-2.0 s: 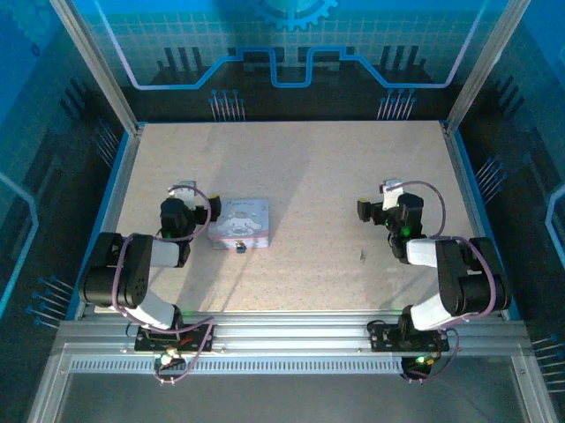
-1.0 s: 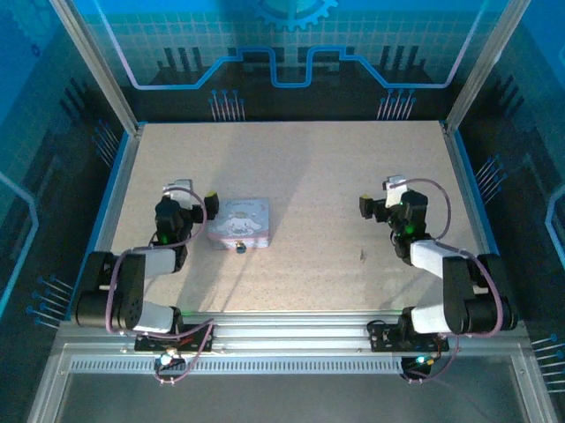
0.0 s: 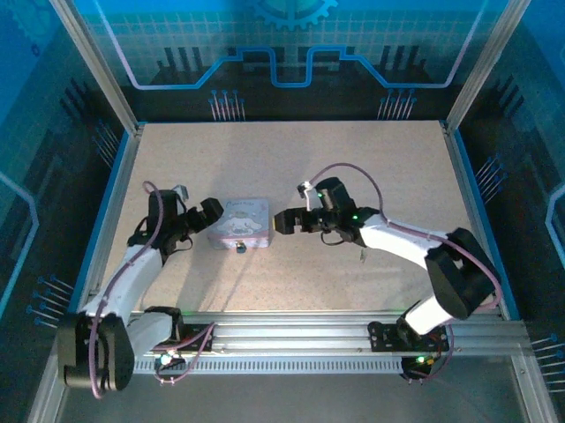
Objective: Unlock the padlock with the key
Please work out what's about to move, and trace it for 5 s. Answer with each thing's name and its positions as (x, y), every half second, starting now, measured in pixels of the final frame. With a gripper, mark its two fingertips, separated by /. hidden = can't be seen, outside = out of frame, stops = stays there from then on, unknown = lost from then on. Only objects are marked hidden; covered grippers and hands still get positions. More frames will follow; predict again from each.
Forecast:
blue and pink cartoon tin box: (238, 223) (243, 222) (260, 217) (282, 214) (290, 213) stops
small blue padlock: (240, 247) (243, 246) (259, 238) (273, 234) (279, 233) stops
robot's left gripper: (195, 222)/(218, 208) (214, 224)/(235, 212) (235, 211)/(256, 201) (263, 201)/(286, 194) (258, 191)/(282, 184) (250, 215)/(274, 209) stops
robot's right gripper: (275, 222)/(297, 219) (253, 224)/(275, 222) (267, 219)/(290, 220) (292, 222)/(315, 224) (317, 226)/(344, 226) (346, 249)/(364, 247) (354, 258)/(367, 257) (355, 260)/(366, 259) (355, 259)/(364, 259) (359, 257)/(360, 257) (361, 249)/(361, 249)

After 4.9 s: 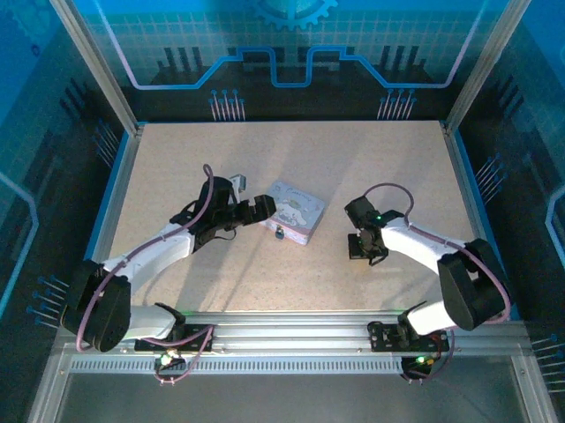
small silver key: hidden hidden hidden hidden hidden hidden hidden (313, 217) (316, 208) stops
robot's left gripper: (250, 213)/(273, 206) (261, 214)/(279, 203) (283, 210)/(295, 202) (298, 212)/(307, 207) (308, 219)/(315, 217) (311, 215)/(315, 214) (313, 213)/(313, 213) (313, 208)/(313, 208) (318, 194)/(318, 194) stops
robot's right gripper: (362, 252)/(362, 252) (348, 233)/(348, 233) (325, 224)/(325, 224) (315, 227)/(315, 227) (312, 224)/(312, 224) (314, 224)/(314, 224) (314, 226)/(315, 226) (327, 214)/(336, 205) (328, 210)/(333, 202) (323, 208)/(326, 202) (316, 208)/(318, 205)

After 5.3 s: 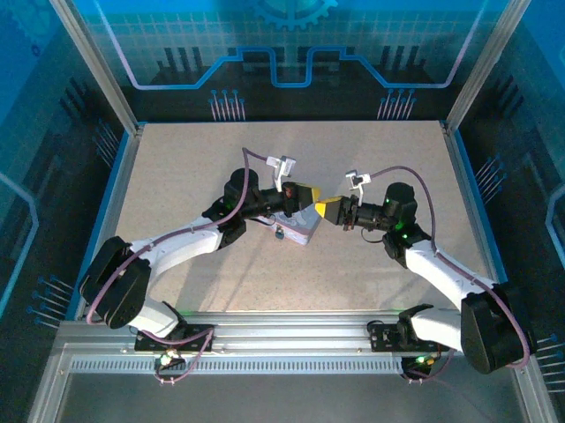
small silver key: (317, 204) (317, 205) (310, 211) (293, 205) stops
robot's left gripper: (319, 192)/(319, 192) (316, 190)/(321, 194) (273, 200)/(293, 208) (257, 227)/(278, 228) (264, 233)/(281, 233) (266, 234)/(282, 235) (269, 234)/(283, 235) (275, 234)/(286, 236) (279, 234)/(288, 236) stops
robot's right gripper: (316, 206)/(317, 205) (320, 207)/(320, 207) (314, 214)/(314, 214) (297, 208)/(297, 208) stops

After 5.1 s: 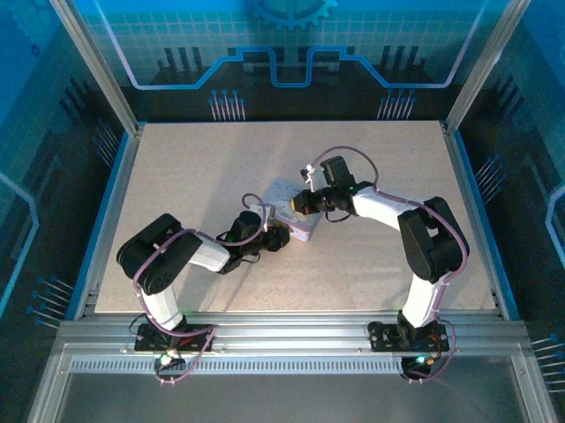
small silver key: (290, 202) (289, 203) (292, 203) (308, 205) (319, 226) (315, 245) (311, 246) (307, 246) (306, 244) (306, 238) (304, 232)
robot's left gripper: (281, 232)/(289, 232) (284, 230)/(288, 231) (283, 231)/(288, 231) (282, 235)/(285, 235) (287, 233)/(290, 232) (290, 232)/(294, 230) (292, 229)/(295, 227) stops
robot's right gripper: (293, 206)/(293, 206) (293, 205)/(293, 205) (293, 205)/(293, 205) (312, 209)/(312, 209) (323, 230)/(323, 230) (318, 248)/(318, 248) (315, 249)/(315, 249) (311, 247)/(311, 247) (310, 246)/(310, 246) (308, 239)/(308, 239) (309, 235)/(309, 235)

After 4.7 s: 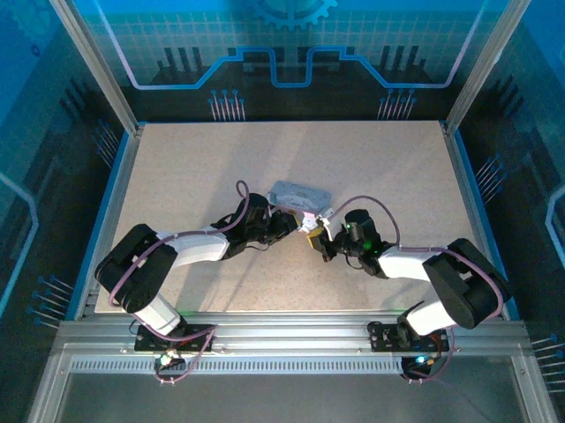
small silver key: (305, 234) (304, 231) (303, 230) (302, 229) (301, 226) (300, 224) (299, 222) (300, 227) (301, 235) stops
robot's left gripper: (294, 227)/(297, 225) (294, 227)/(297, 225) (294, 227)/(297, 225) (294, 226)/(297, 224) (294, 225)/(297, 223) (295, 225)/(298, 222) (294, 222)/(297, 220) (295, 225)/(298, 223) (295, 235)/(300, 231) (286, 232)/(295, 224) (269, 235)/(279, 226)
robot's right gripper: (309, 236)/(310, 236) (308, 234)/(308, 234) (308, 233)/(308, 233) (307, 232)/(307, 232) (307, 231)/(307, 230) (306, 229)/(306, 229) (302, 225)/(302, 225) (303, 230)/(304, 230) (304, 239)/(304, 239) (300, 240)/(300, 240) (300, 240)/(300, 240)

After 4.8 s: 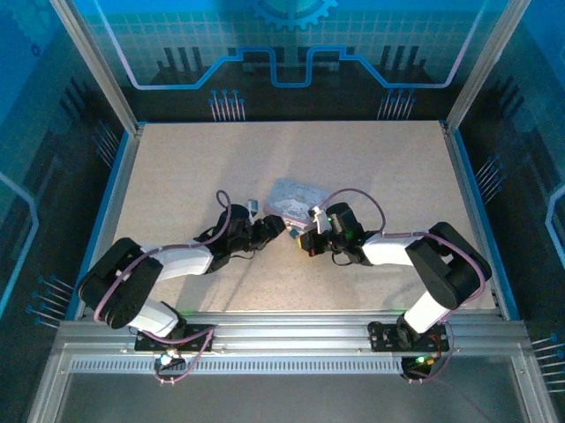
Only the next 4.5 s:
robot's left gripper: (276, 233)/(285, 225) (263, 241)/(273, 232) (274, 244)/(281, 235) (281, 239)/(288, 230) (286, 240)/(292, 232) (288, 238)/(293, 231) stops
robot's right gripper: (300, 240)/(300, 240) (299, 240)/(299, 240) (298, 242)/(298, 242) (298, 242)/(298, 242) (297, 242)/(297, 242) (294, 242)/(294, 242) (293, 242)/(295, 242) (303, 236)/(310, 236) (314, 222)/(335, 209) (307, 239)/(323, 213)

